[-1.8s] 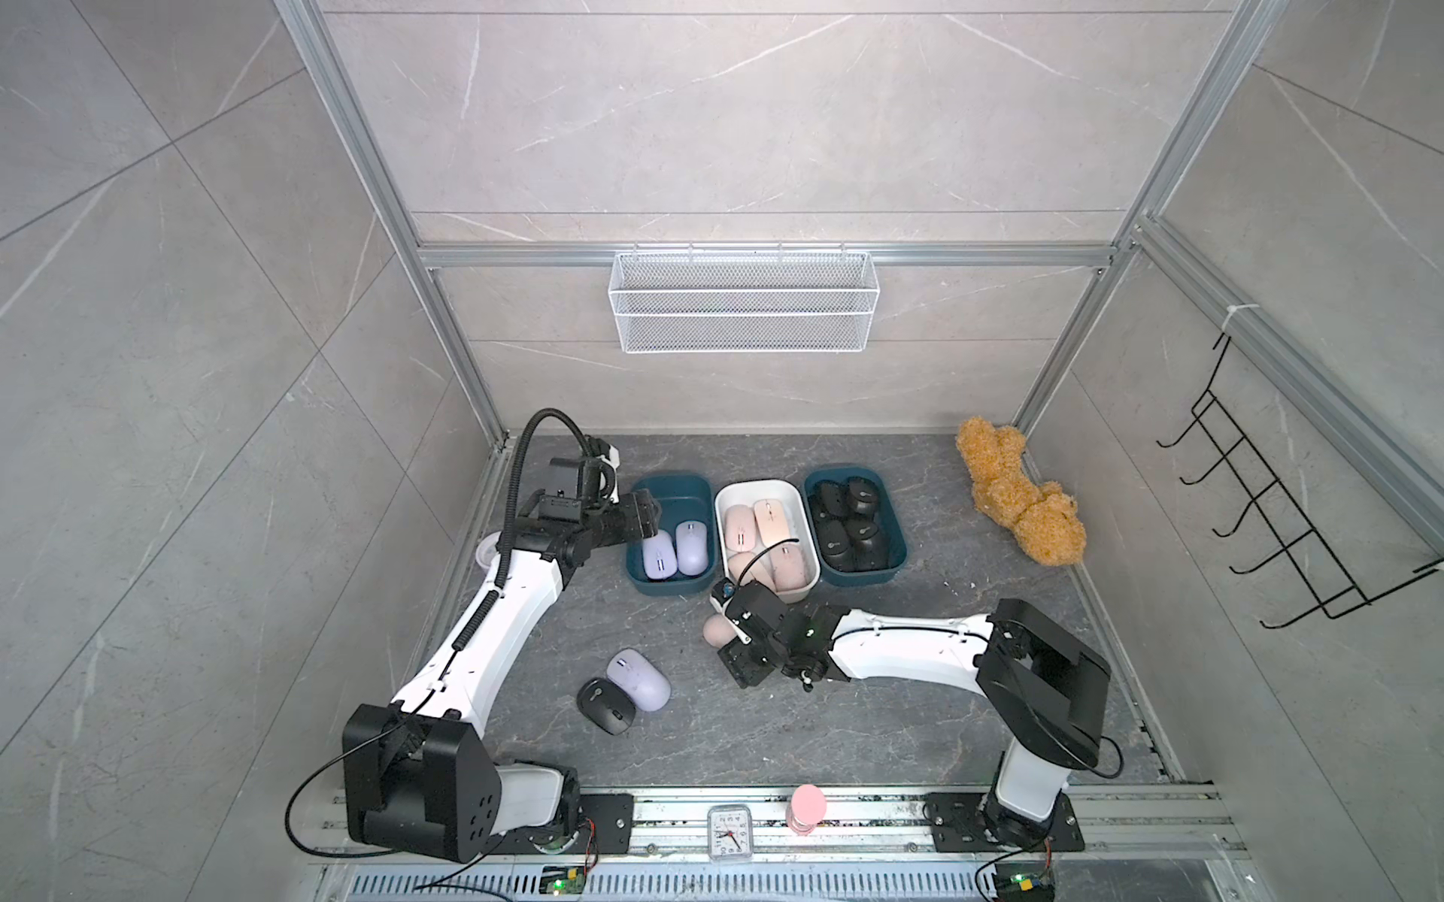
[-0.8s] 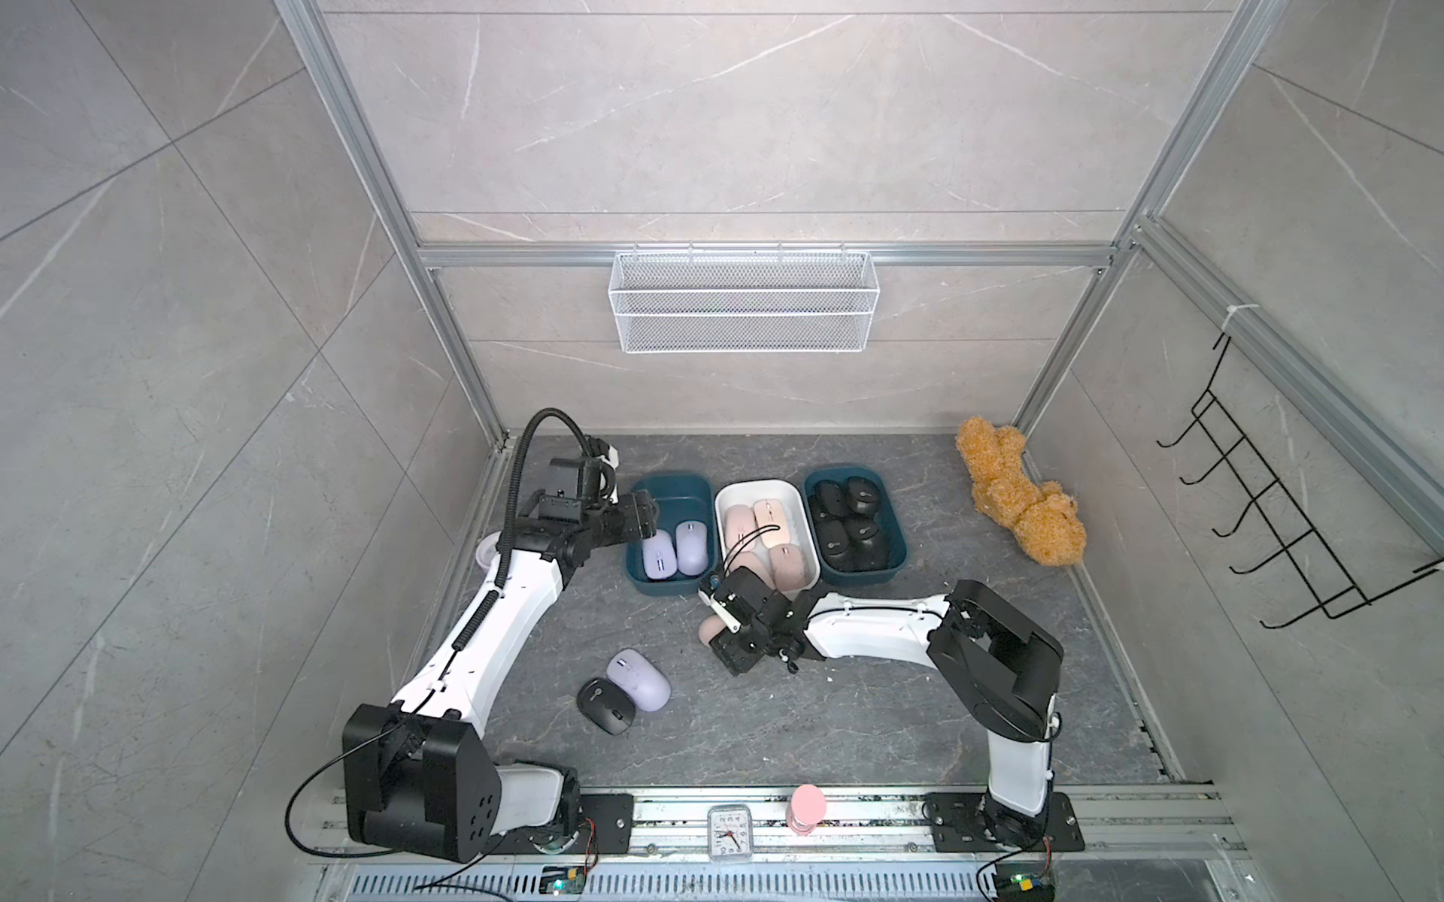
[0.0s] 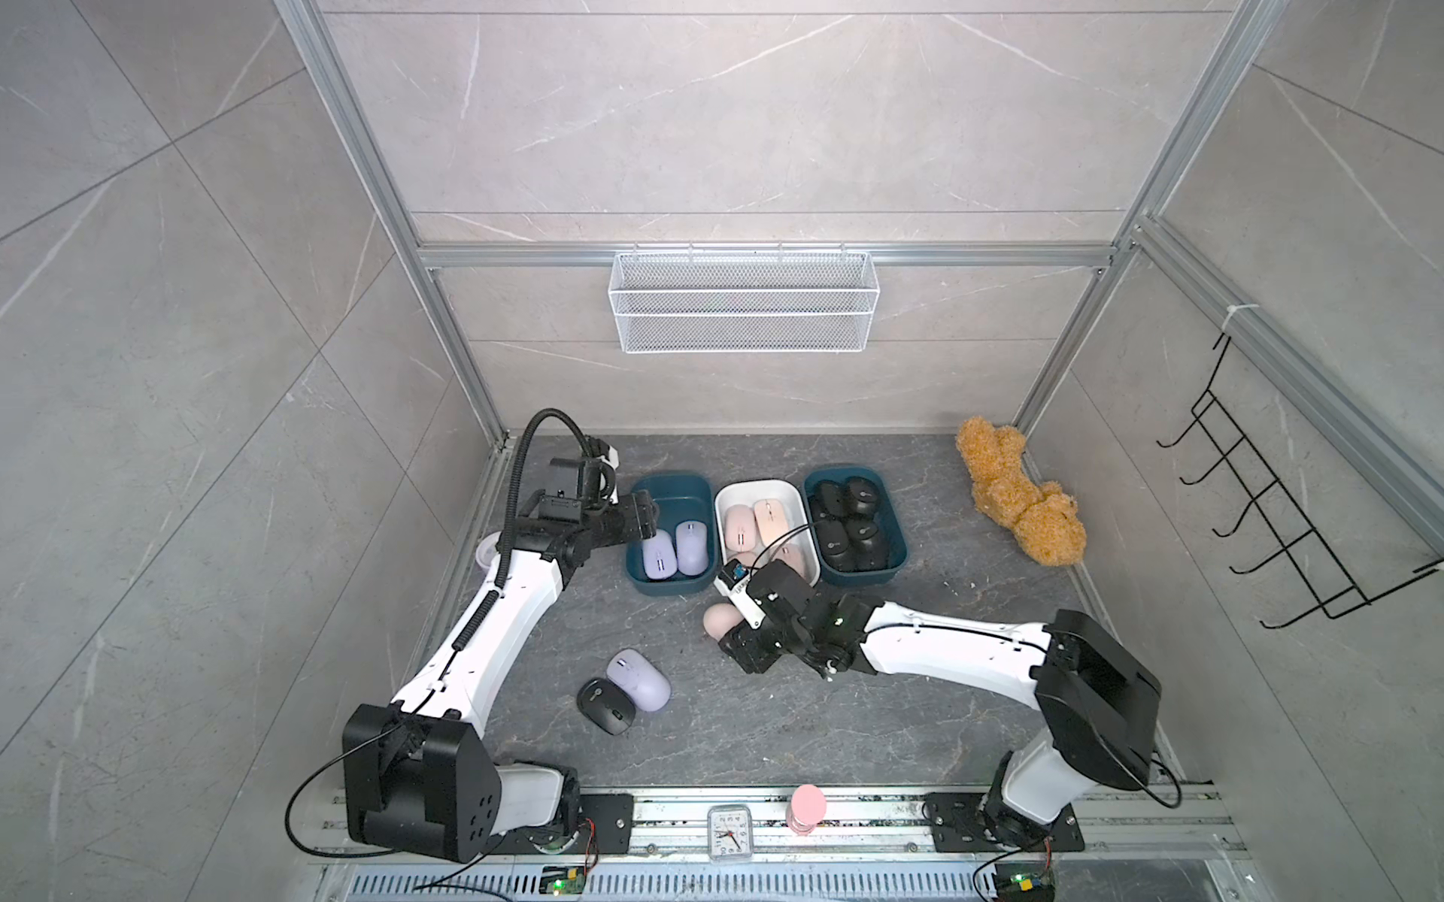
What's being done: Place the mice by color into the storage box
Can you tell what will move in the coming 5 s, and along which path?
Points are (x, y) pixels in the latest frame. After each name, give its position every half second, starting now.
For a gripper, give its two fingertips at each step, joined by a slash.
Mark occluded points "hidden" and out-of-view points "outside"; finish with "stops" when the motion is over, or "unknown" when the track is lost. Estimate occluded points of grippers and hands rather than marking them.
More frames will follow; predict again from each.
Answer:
pink computer mouse: (724, 620) (739, 575) (753, 530) (760, 526) stops
robot's left gripper: (621, 518)/(657, 511) (620, 518)/(657, 510) (619, 516)/(656, 508) (619, 516)/(656, 509) (619, 518)/(656, 510) (619, 518)/(656, 511) (619, 518)/(656, 511) (619, 518)/(656, 511) (601, 529)/(640, 518) (576, 582)/(617, 568) (569, 599)/(610, 583)
robot's right gripper: (722, 645)/(746, 623) (735, 570)/(762, 553) (747, 529)/(777, 518) (748, 525)/(778, 518) (751, 535)/(780, 529) (750, 540)/(780, 535) (747, 542)/(781, 536) (759, 539)/(794, 532) (725, 606)/(755, 586) (676, 669)/(701, 641) (632, 699)/(656, 666)

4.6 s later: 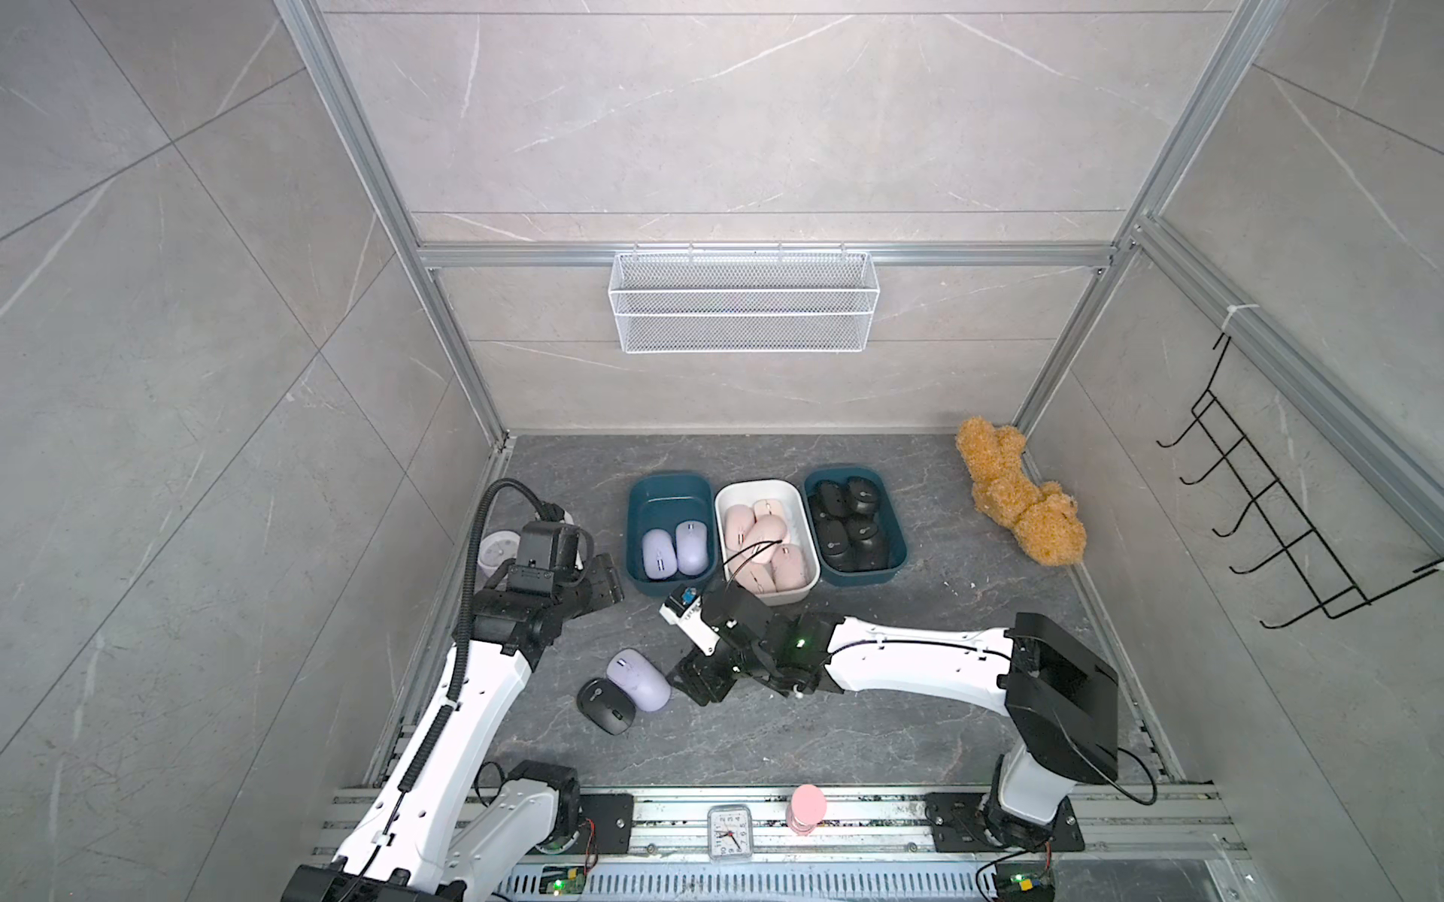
lavender computer mouse: (639, 679) (639, 679) (639, 679) (639, 679) (641, 679) hidden (681, 598) (680, 513) (674, 498) (668, 507) (664, 511)
robot's right gripper: (668, 680)/(693, 650) (627, 698)/(652, 666) (625, 691)/(650, 660) (635, 687)/(660, 657) (634, 684)/(658, 655) (648, 685)/(672, 660) (668, 640)/(696, 618) (672, 518)/(703, 507) (645, 501)/(674, 491) (649, 512)/(677, 505) (657, 517)/(685, 511)

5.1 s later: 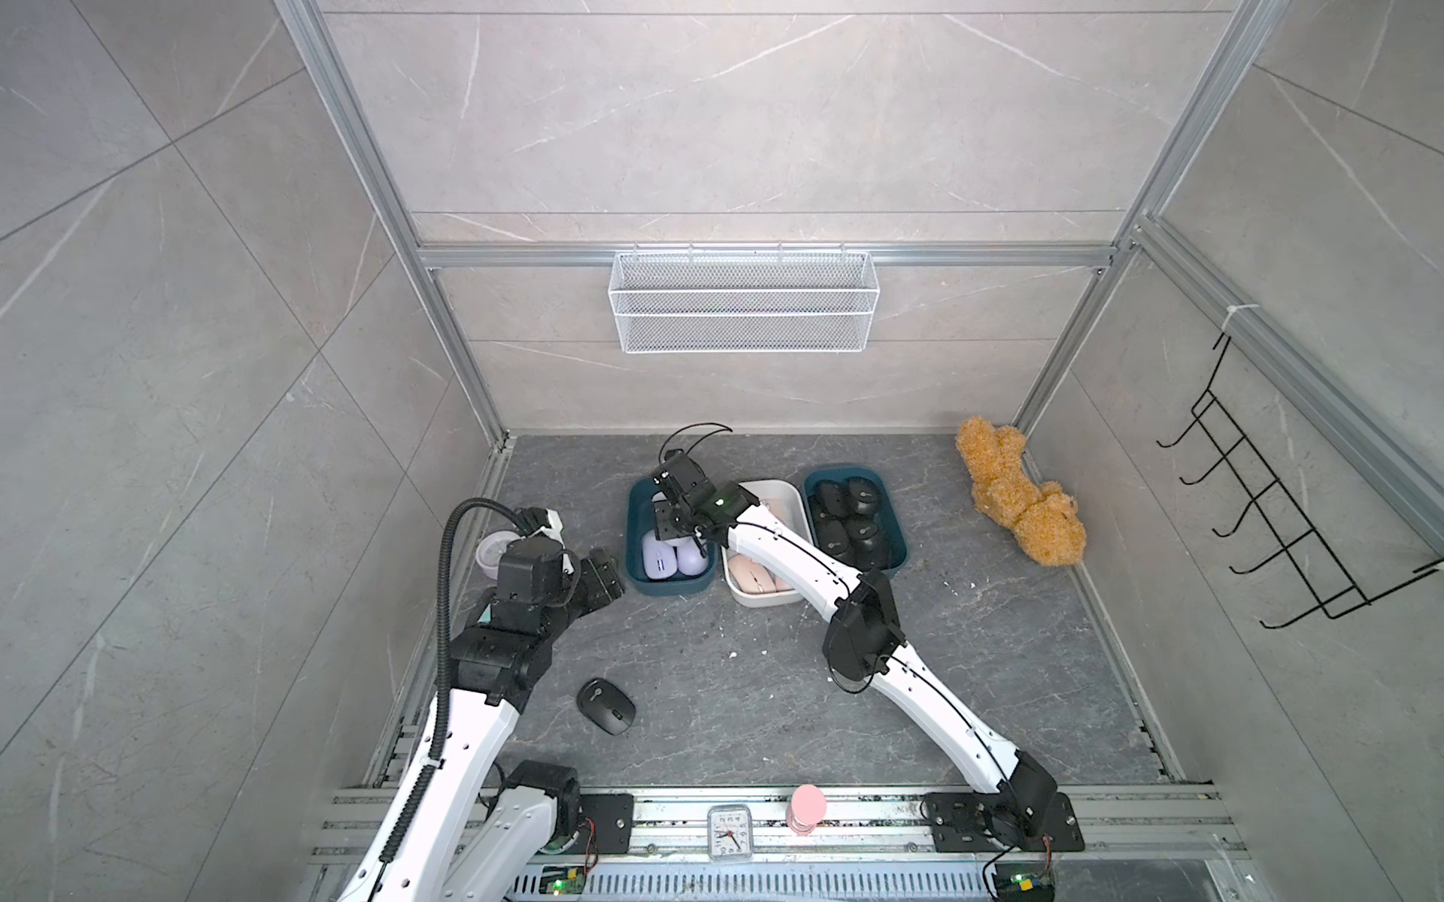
robot's left gripper: (578, 577)/(618, 558) (578, 577)/(618, 558) (579, 581)/(618, 561) (576, 597)/(611, 575) (598, 619)/(634, 598) (594, 674)/(630, 646) (565, 726)/(597, 686) (578, 728)/(610, 686) (585, 727)/(616, 688) stops
robot's right gripper: (656, 519)/(684, 514) (651, 524)/(682, 519) (652, 525)/(683, 519) (635, 485)/(668, 471) (702, 497)/(739, 480) (755, 530)/(794, 516) (746, 536)/(782, 525) (742, 538)/(777, 529) stops

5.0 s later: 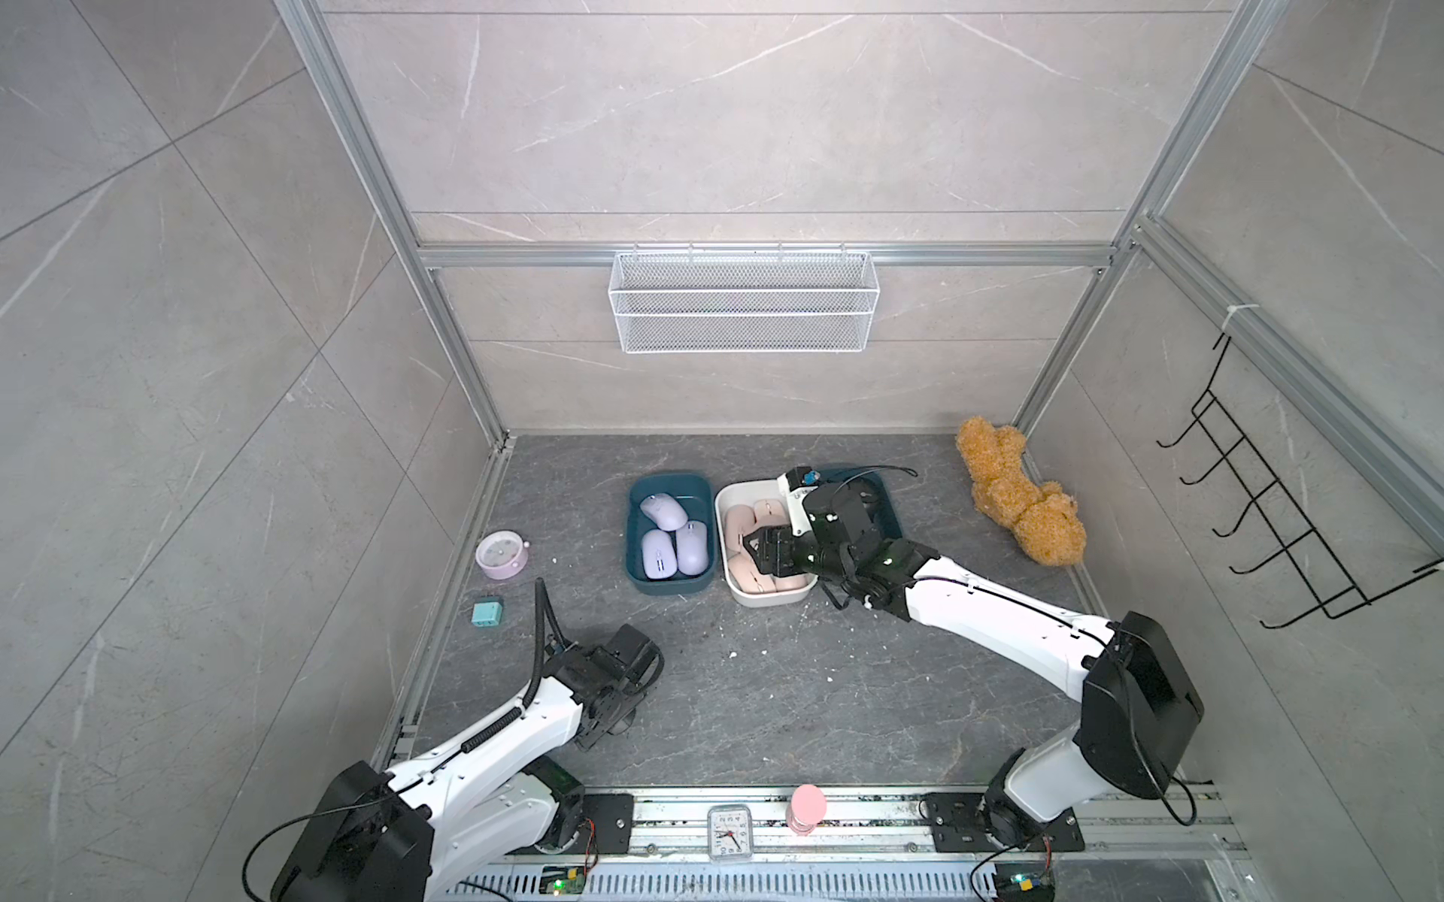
robot's left gripper: (586, 725)/(620, 693) (589, 717)/(618, 693) (617, 649)/(649, 633) (660, 596)/(696, 587) (704, 553)/(741, 550) (747, 515)/(784, 517) (791, 494)/(826, 499) (817, 484)/(851, 489) (826, 485)/(859, 490) stops
robot's right gripper: (745, 541)/(779, 536) (745, 542)/(780, 537) (765, 547)/(801, 543) (814, 557)/(851, 558) (855, 562)/(893, 568) (881, 582)/(918, 594) (894, 599)/(931, 614) (896, 600)/(933, 616) (894, 603)/(931, 618) stops

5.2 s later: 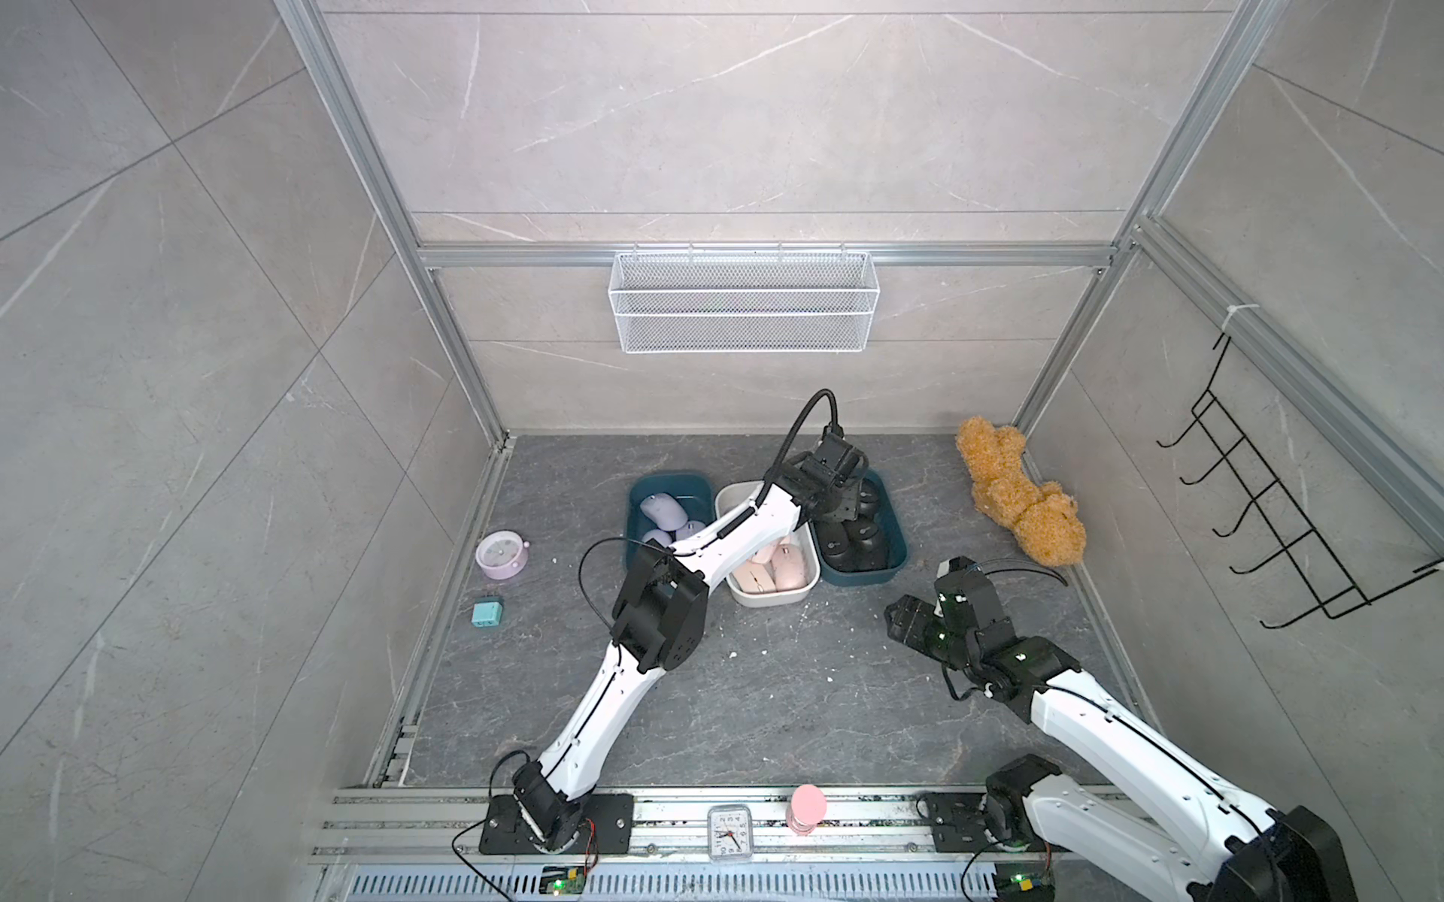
robot's left gripper: (824, 496)/(854, 499) (828, 496)/(858, 498) (829, 505)/(858, 506) (831, 506)/(860, 507) (828, 507)/(861, 506) (824, 510)/(860, 509) (829, 491)/(866, 491) (752, 489)/(795, 491) (549, 567)/(600, 551) (540, 600)/(591, 587) (525, 581)/(574, 568)
robot's right gripper: (887, 611)/(923, 628) (887, 617)/(923, 634) (886, 620)/(922, 637) (882, 621)/(917, 639) (881, 621)/(915, 639) (883, 621)/(917, 640) (889, 617)/(925, 635) (901, 574)/(942, 586) (903, 539)/(949, 547) (925, 536)/(970, 548) (948, 531)/(994, 545)

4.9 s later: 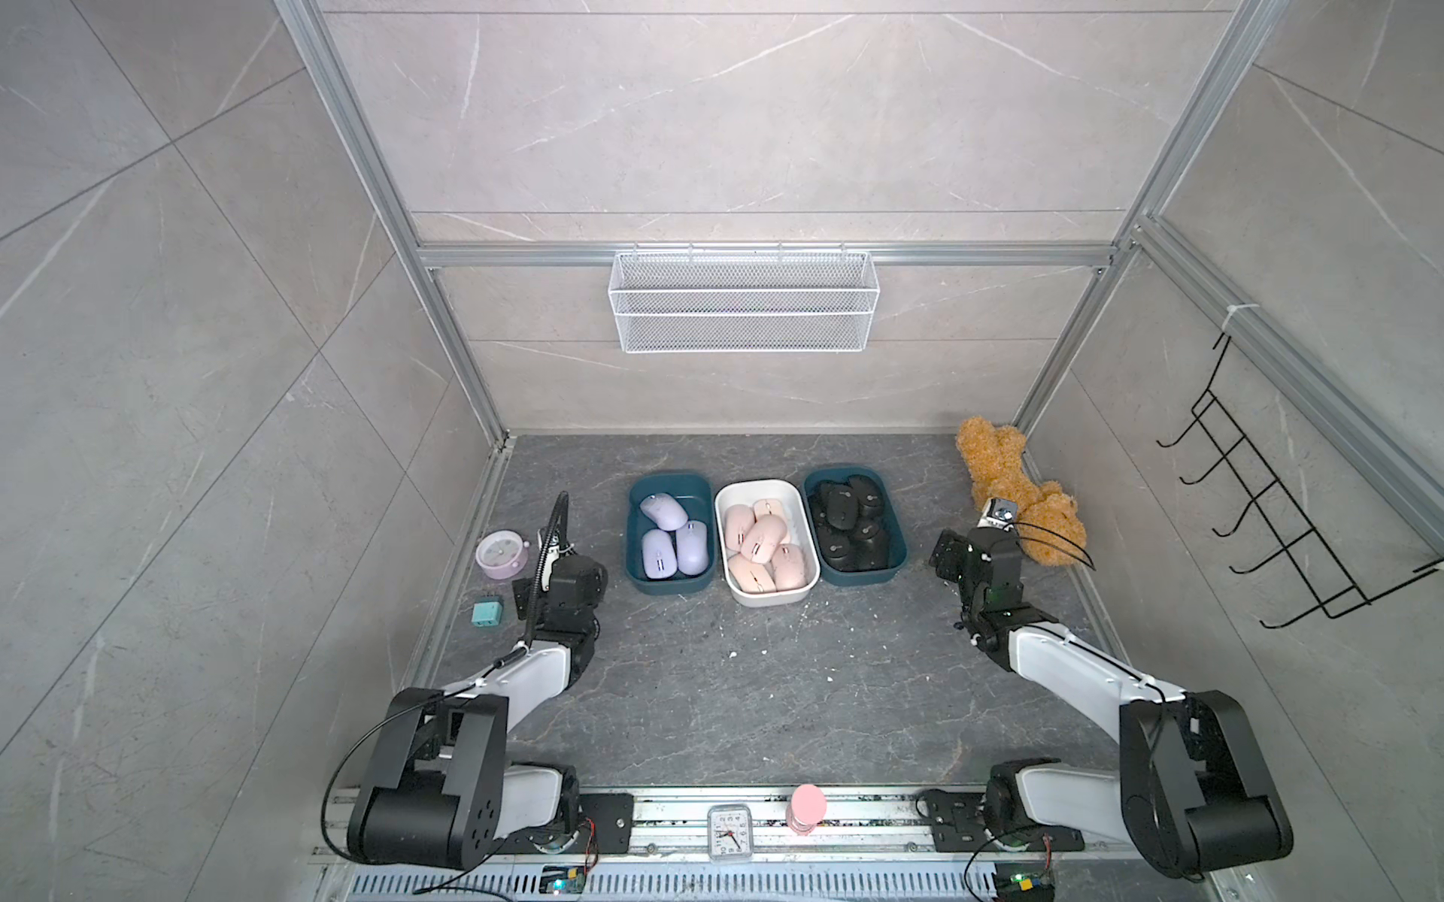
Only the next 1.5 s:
robot's right gripper: (947, 532)/(992, 546) (949, 545)/(994, 556) (923, 553)/(971, 558) (917, 547)/(971, 551)

